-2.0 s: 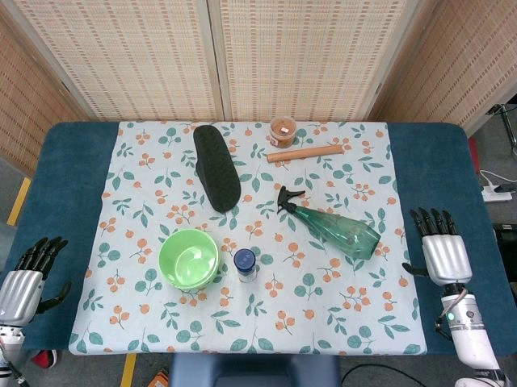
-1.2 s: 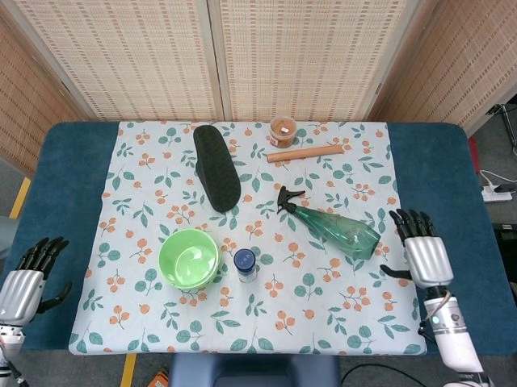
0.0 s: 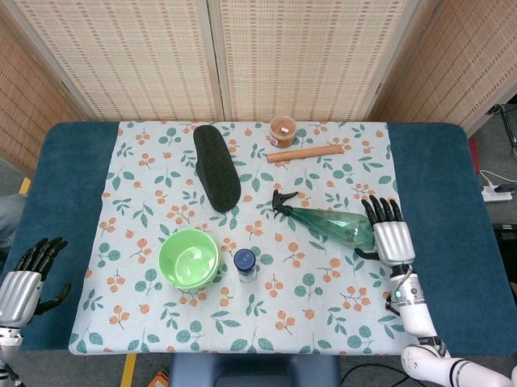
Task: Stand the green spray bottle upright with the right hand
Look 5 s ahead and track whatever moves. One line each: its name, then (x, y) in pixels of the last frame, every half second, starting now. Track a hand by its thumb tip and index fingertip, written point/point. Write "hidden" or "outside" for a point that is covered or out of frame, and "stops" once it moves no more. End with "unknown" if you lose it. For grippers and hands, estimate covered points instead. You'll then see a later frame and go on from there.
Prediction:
green spray bottle: (333, 223) (336, 217) (334, 214) (331, 213) (331, 213) (331, 213) (331, 213) (331, 213) (332, 216) (333, 216) (337, 221)
right hand: (355, 249)/(362, 200) (372, 237)/(376, 188) (374, 230)/(375, 182) (355, 234)/(349, 189) (323, 236)/(315, 198) (291, 226)/(284, 197) (291, 225)/(288, 196) (291, 224)/(289, 197) (290, 223)/(291, 198) (292, 223)/(292, 198) (296, 221)/(296, 194)

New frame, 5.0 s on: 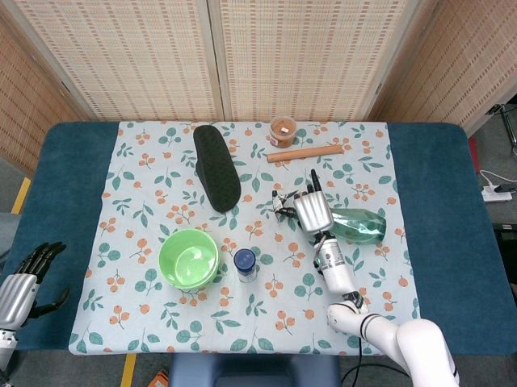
green spray bottle: (337, 221) (335, 222) (324, 214) (314, 209) (305, 210) (308, 218) (305, 223) (303, 224) (305, 221) (311, 218) (308, 216)
left hand: (69, 287)/(66, 245) (69, 286)/(66, 244) (72, 288)/(70, 245) (75, 289)/(73, 246) (77, 289)/(74, 246) (81, 288)/(78, 246) stops
right hand: (296, 221)/(296, 194) (294, 219)/(294, 193) (288, 212)/(293, 185) (286, 206)/(299, 178) (288, 204)/(307, 173) (301, 212)/(322, 177) (296, 219)/(318, 182) (294, 222)/(314, 180) (300, 221)/(316, 178) (309, 218)/(323, 177) (305, 221)/(317, 179)

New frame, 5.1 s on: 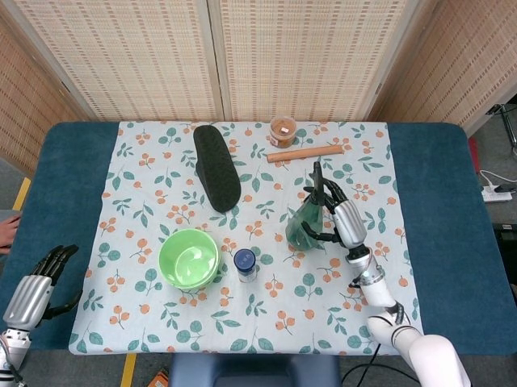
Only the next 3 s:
right hand: (303, 222)/(315, 179) (304, 227)/(316, 181) (306, 231)/(318, 183) (308, 234)/(318, 185) (315, 241)/(325, 186) (338, 243)/(346, 189) (390, 247)/(393, 193)

